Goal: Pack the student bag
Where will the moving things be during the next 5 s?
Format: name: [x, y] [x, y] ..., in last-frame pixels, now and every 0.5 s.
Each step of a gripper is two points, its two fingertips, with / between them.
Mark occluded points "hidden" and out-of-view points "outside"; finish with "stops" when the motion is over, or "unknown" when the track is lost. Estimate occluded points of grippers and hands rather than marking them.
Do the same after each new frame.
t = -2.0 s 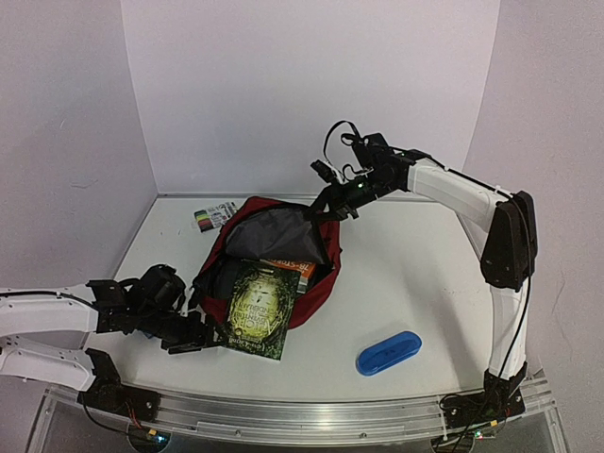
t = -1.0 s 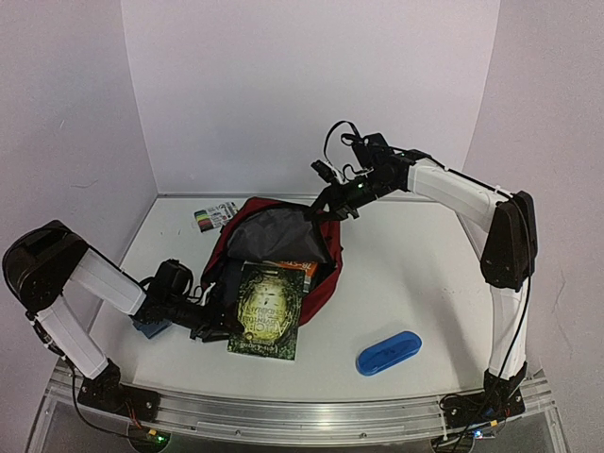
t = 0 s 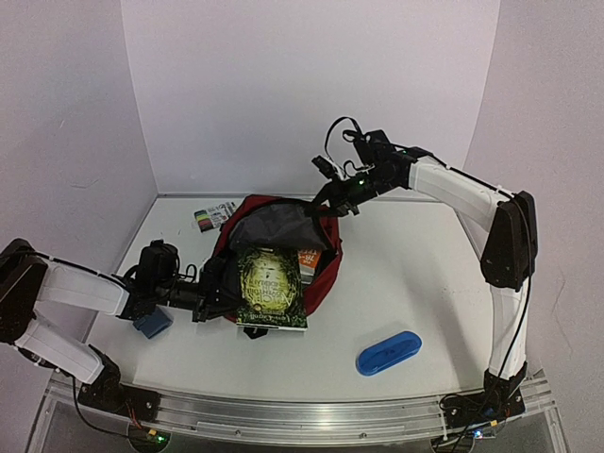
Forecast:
green book: [271, 287] [286, 277] [279, 243] [269, 257] [270, 255] [273, 246] [276, 239] [277, 239] hidden hidden hidden
robot's left gripper: [242, 304]/[243, 301] [257, 295]/[258, 292] [255, 258]/[257, 253] [218, 250]/[234, 236] [244, 303]/[255, 300] [263, 276]/[274, 274] [258, 260]/[278, 254] [251, 260]/[273, 257] [245, 282]/[269, 282] [270, 292]/[282, 293] [276, 285]/[295, 290]
robot's right gripper: [307, 213]/[307, 213] [306, 202]/[306, 202] [309, 204]/[309, 204] [309, 202]/[309, 202] [309, 202]/[309, 202] [312, 207]/[312, 207] [316, 204]/[316, 204] [343, 203]/[343, 203] [341, 220]/[341, 220] stops

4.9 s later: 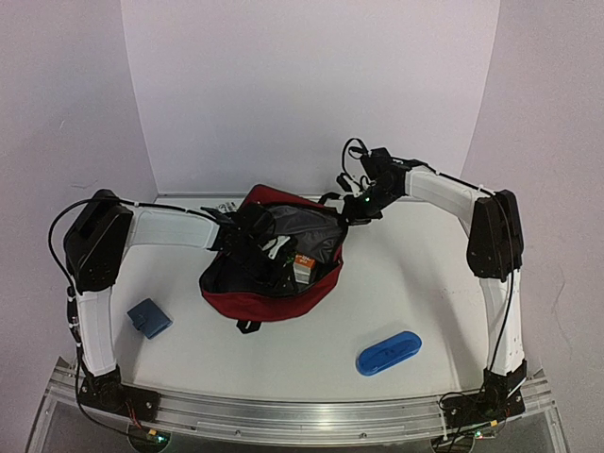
robot's left gripper: [279, 288]/[296, 292] [273, 285]/[285, 291] [276, 293]/[292, 302] [276, 285]/[293, 297] [283, 298]/[287, 301] [289, 293]/[291, 295] [300, 313]/[310, 323] [259, 264]/[284, 270] [191, 247]/[225, 234] [192, 262]/[224, 247] [242, 270]/[261, 266]
robot's right gripper: [342, 224]/[342, 224] [341, 224]/[342, 224] [341, 224]/[342, 224] [341, 224]/[342, 224] [340, 224]/[340, 224] [337, 210]/[337, 210] [313, 223]/[313, 223] [299, 267]/[300, 265] [311, 247]/[323, 237] [336, 233]/[350, 226] [349, 252]/[363, 247]

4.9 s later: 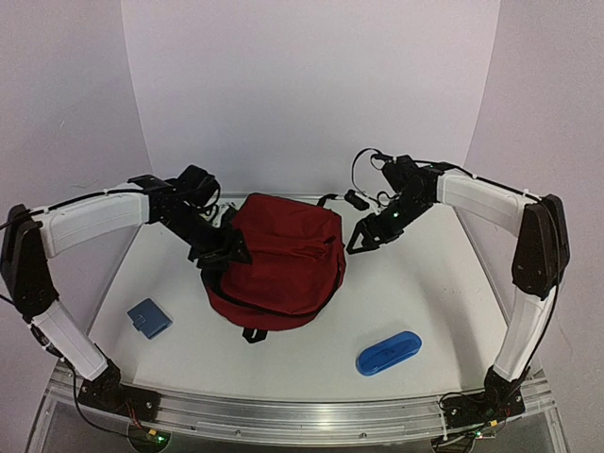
robot's left gripper: [230, 268]/[251, 262] [265, 289]/[284, 288] [246, 281]/[270, 279] [252, 282]/[276, 280] [256, 275]/[280, 272] [262, 257]/[286, 254] [276, 239]/[304, 235] [288, 242]/[318, 239] [290, 236]/[315, 228] [264, 249]/[297, 241] [206, 295]/[242, 282]
robot's right gripper: [349, 251]/[363, 245] [355, 252]/[369, 251] [351, 250]/[363, 250] [340, 250]/[350, 252] [325, 257]/[333, 259] [332, 265]/[332, 265] [337, 269]/[337, 269] [344, 274]/[344, 274] [330, 296]/[330, 296] [358, 224]/[371, 222] [341, 222]/[358, 222]

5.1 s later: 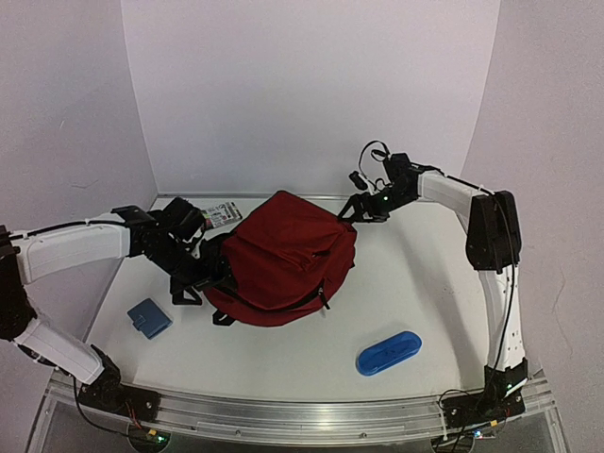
red backpack: [278, 261] [287, 260] [303, 257] [321, 253] stops
robot's left gripper: [202, 302]/[237, 288] [213, 319]/[245, 302] [234, 279]/[261, 265] [221, 266]/[251, 252] [227, 273]/[258, 262] [237, 224]/[266, 210] [227, 254]/[249, 244] [227, 248]/[251, 236] [229, 228]/[252, 215] [236, 250]/[250, 244] [242, 248]/[243, 248]
robot's right gripper: [339, 219]/[356, 220] [338, 231]/[345, 233] [371, 253]/[371, 253] [389, 247]/[401, 256] [394, 250]/[407, 257] [387, 220]/[401, 223] [323, 219]/[332, 217] [288, 242]/[295, 241] [281, 241]/[288, 241] stops

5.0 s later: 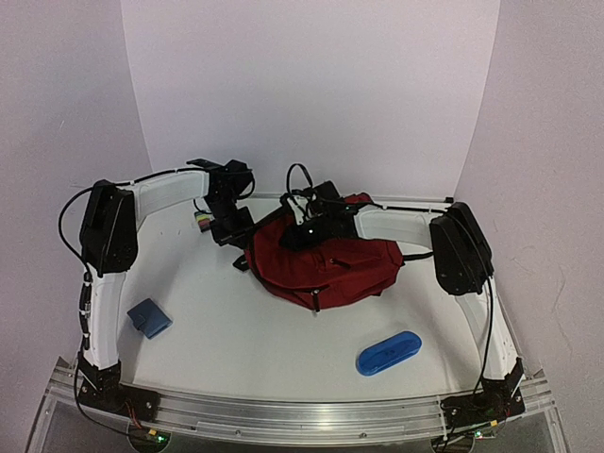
robot's left gripper: [242, 248]/[243, 248] [240, 243]/[241, 243] [242, 241]/[243, 241] [239, 240]/[239, 240] [226, 231]/[237, 226] [280, 259]/[304, 254] [313, 299]/[332, 296] [318, 294]/[324, 293] [304, 297]/[305, 297] [307, 290]/[307, 290] [342, 279]/[342, 279]
robot's right gripper: [283, 243]/[286, 242] [286, 246]/[292, 243] [281, 264]/[283, 263] [281, 256]/[291, 253] [307, 217]/[321, 217] [379, 241]/[392, 241] [378, 256]/[394, 258] [372, 257]/[386, 259] [375, 257]/[386, 260] [382, 235]/[393, 239] [389, 251]/[400, 261]

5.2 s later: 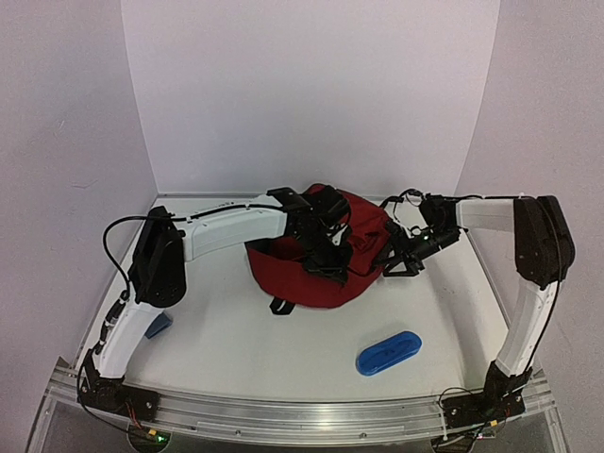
red backpack: [323, 248] [327, 248] [336, 243] [336, 243] [336, 243] [337, 242] [341, 241] [352, 241] stops
robot's left gripper: [345, 282]/[345, 282] [334, 301]/[334, 301] [340, 284]/[340, 284] [353, 283]/[353, 283] [355, 285]/[355, 285] [359, 275]/[359, 275] [334, 284]/[334, 284] [339, 272]/[339, 273] [345, 274]/[345, 274] [342, 282]/[342, 282] [330, 277]/[331, 277]
robot's right gripper: [374, 263]/[384, 274] [378, 272]/[379, 272] [394, 239]/[406, 248] [392, 263]/[403, 279] [369, 273]/[381, 286] [365, 266]/[378, 281] [394, 265]/[394, 265] [411, 237]/[426, 247] [398, 245]/[407, 236] [367, 275]/[371, 262] [378, 280]/[378, 280]

